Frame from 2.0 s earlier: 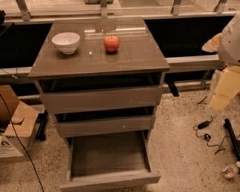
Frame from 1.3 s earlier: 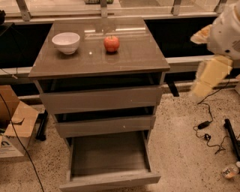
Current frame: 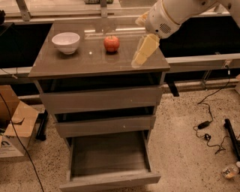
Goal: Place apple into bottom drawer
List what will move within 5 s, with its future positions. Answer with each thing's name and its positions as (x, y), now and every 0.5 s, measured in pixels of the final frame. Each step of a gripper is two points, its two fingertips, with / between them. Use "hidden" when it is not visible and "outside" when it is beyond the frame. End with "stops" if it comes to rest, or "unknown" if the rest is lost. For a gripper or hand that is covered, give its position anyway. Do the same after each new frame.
red apple: (112, 44) (112, 44) (112, 44) (112, 44) (112, 44) (111, 44) (110, 45) (108, 47) (107, 44) (106, 43) (112, 38)
robot gripper: (135, 66)/(136, 22) (128, 65)/(133, 25) (121, 64)/(129, 29) (115, 63)/(125, 32) (111, 62)/(120, 33) (108, 61)/(116, 35) (106, 61)/(111, 39) (105, 59)/(108, 42) (105, 54)/(107, 39) (104, 53)/(106, 38) (110, 50)/(113, 32)

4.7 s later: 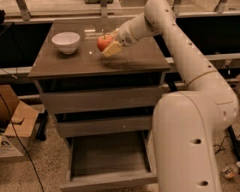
red apple: (106, 44) (116, 35) (119, 44) (120, 62) (112, 86) (104, 104) (107, 109) (112, 116) (118, 124) (115, 127) (114, 132)
robot gripper: (104, 54)/(106, 38) (114, 48)/(117, 28) (116, 59)/(120, 37) (114, 78)/(120, 54) (105, 103)/(113, 78) (97, 120)/(106, 97) (100, 122)/(108, 102) (106, 127)/(113, 110) (112, 133)/(118, 119) (109, 135)/(116, 122) (108, 140)/(114, 128)

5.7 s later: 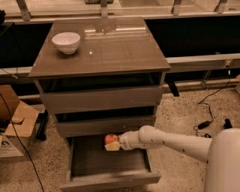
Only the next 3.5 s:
red apple: (111, 141) (113, 147) (111, 149) (109, 157) (109, 162) stops
robot gripper: (106, 147)/(111, 137) (107, 153)/(113, 144) (105, 155)/(111, 146) (104, 163)/(109, 154) (103, 167)/(108, 159) (104, 169)/(108, 160) stops

